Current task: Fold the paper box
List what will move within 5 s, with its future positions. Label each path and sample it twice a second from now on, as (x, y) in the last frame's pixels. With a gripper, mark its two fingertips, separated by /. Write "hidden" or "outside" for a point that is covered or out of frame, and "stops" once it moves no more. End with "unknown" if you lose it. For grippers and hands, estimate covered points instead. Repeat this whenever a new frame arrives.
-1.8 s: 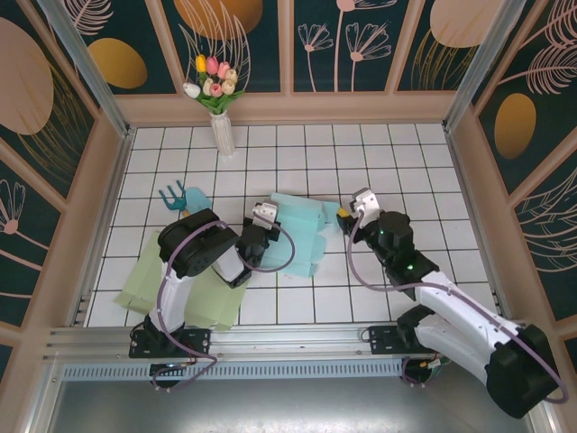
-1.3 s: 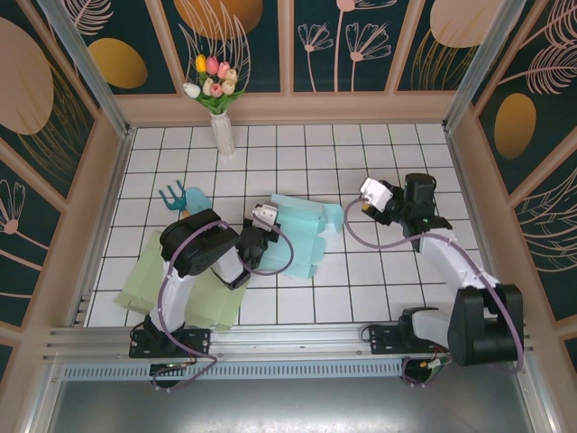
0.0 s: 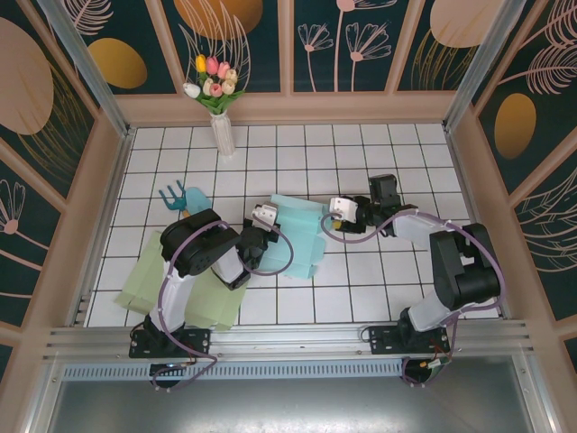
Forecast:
robot's right gripper: (334, 223)/(336, 207) (330, 225)/(331, 210) (327, 231)/(327, 216) (318, 229)/(321, 217) (310, 224)/(316, 215) (307, 213)/(316, 208) (319, 201)/(329, 201) (320, 207)/(336, 211) (305, 208)/(319, 210) (319, 213)/(326, 214) (315, 216)/(327, 218)

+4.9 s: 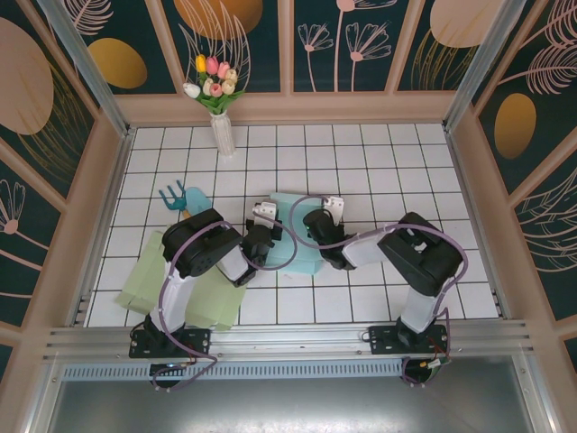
light blue paper box: (294, 233) (298, 226) (283, 231) (275, 235) (272, 236) (271, 235) (271, 235) (273, 234) (278, 228) (284, 222) (287, 221)
robot's left gripper: (269, 206)/(271, 206) (277, 197)/(279, 198) (294, 175)/(295, 176) (279, 208)/(279, 210) (285, 211)/(282, 221) (291, 187)/(293, 201) (253, 184)/(272, 189) (253, 205)/(272, 210) (271, 202)/(271, 203) (291, 199)/(291, 200) (297, 201)/(297, 202)
robot's right gripper: (318, 215)/(328, 217) (325, 212)/(343, 215) (358, 218)/(376, 220) (356, 227)/(374, 229) (356, 228)/(373, 229) (356, 228)/(374, 229) (349, 232)/(367, 233) (341, 234)/(359, 233) (339, 233)/(358, 231) (352, 202)/(373, 193) (337, 212)/(350, 194)

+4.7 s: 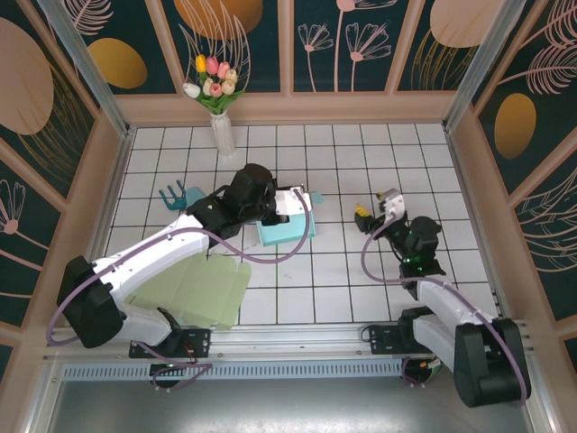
light blue paper box: (286, 220) (287, 223) (287, 228) (288, 230) (288, 230) (292, 226) (293, 222) (293, 224) (294, 226) (293, 226) (293, 231)
robot's left gripper: (294, 195)/(294, 196) (297, 207)/(297, 208) (298, 209)/(298, 210) (300, 211)/(300, 212) (300, 212)/(300, 213) (288, 194)/(294, 204) (214, 164)/(241, 161) (236, 172)/(253, 159) (252, 185)/(267, 172) (265, 193)/(281, 183) (270, 201)/(285, 191)
robot's right gripper: (358, 204)/(377, 194) (333, 210)/(343, 192) (317, 220)/(322, 203) (313, 220)/(317, 206) (312, 218)/(313, 211) (314, 209)/(314, 208) (318, 211)/(319, 210) (319, 215)/(319, 214) stops

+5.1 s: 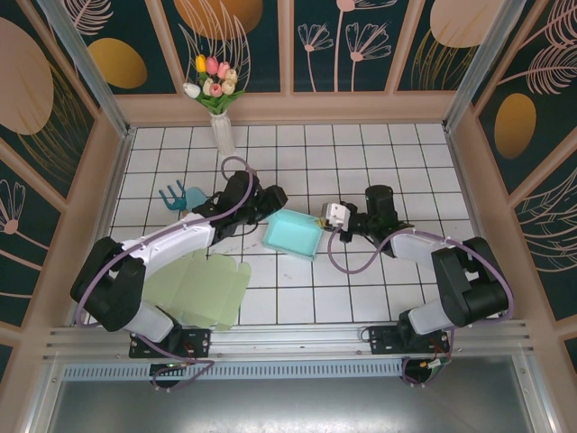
light blue paper box: (293, 232) (292, 233) (290, 234) (289, 236) (287, 238) (285, 240) (284, 241) (284, 241) (284, 241) (286, 241) (290, 243)
robot's left gripper: (269, 206)/(283, 197) (264, 217)/(275, 210) (263, 223)/(273, 217) (254, 230)/(265, 224) (247, 230)/(258, 225) (246, 234)/(257, 229) (238, 233)/(253, 228) (240, 240)/(257, 235) (245, 244)/(264, 240) (249, 239)/(271, 234) (255, 243)/(274, 237)
robot's right gripper: (317, 220)/(317, 219) (317, 227)/(318, 217) (321, 231)/(324, 218) (325, 224)/(331, 210) (320, 205)/(335, 207) (304, 229)/(320, 233) (305, 232)/(320, 235) (304, 233)/(319, 235) (302, 231)/(316, 234) (305, 232)/(319, 235) (308, 233)/(322, 236)

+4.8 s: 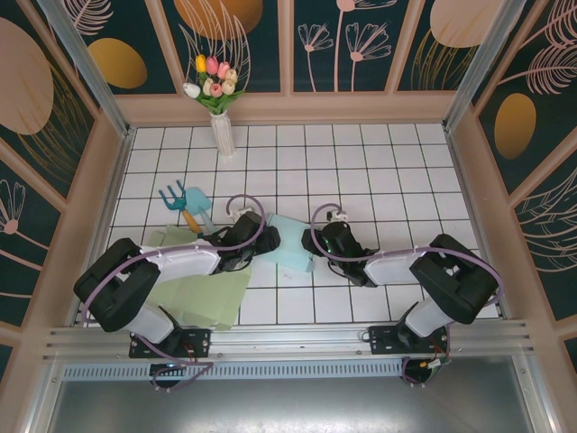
robot's left gripper: (253, 242)/(274, 236) (258, 246)/(278, 241) (250, 244)/(272, 236) (256, 248)/(276, 236) (260, 253)/(278, 242) (261, 253)/(277, 243) (265, 250)/(280, 240) stops
robot's right gripper: (308, 233)/(321, 236) (308, 233)/(322, 236) (309, 233)/(322, 236) (309, 233)/(322, 235) (309, 233)/(323, 235) (309, 233)/(323, 235) (312, 237)/(327, 240) (317, 249)/(331, 251) (313, 253)/(324, 255) stops

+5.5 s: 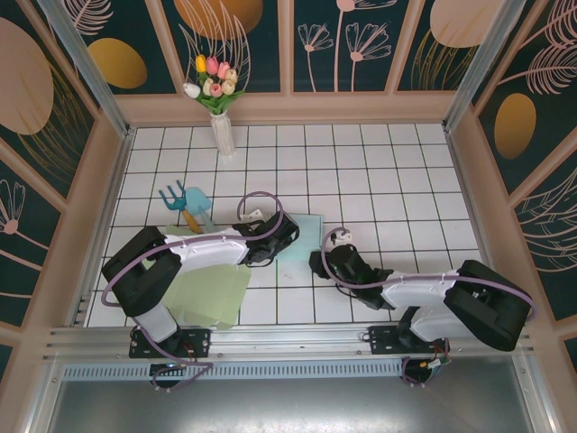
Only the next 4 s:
robot's right gripper: (313, 254)/(322, 255) (314, 262)/(322, 260) (314, 259)/(324, 257) (324, 249)/(337, 249) (315, 252)/(327, 251) (314, 252)/(324, 251) (312, 252)/(322, 250) (312, 248)/(321, 245) (314, 246)/(324, 243)

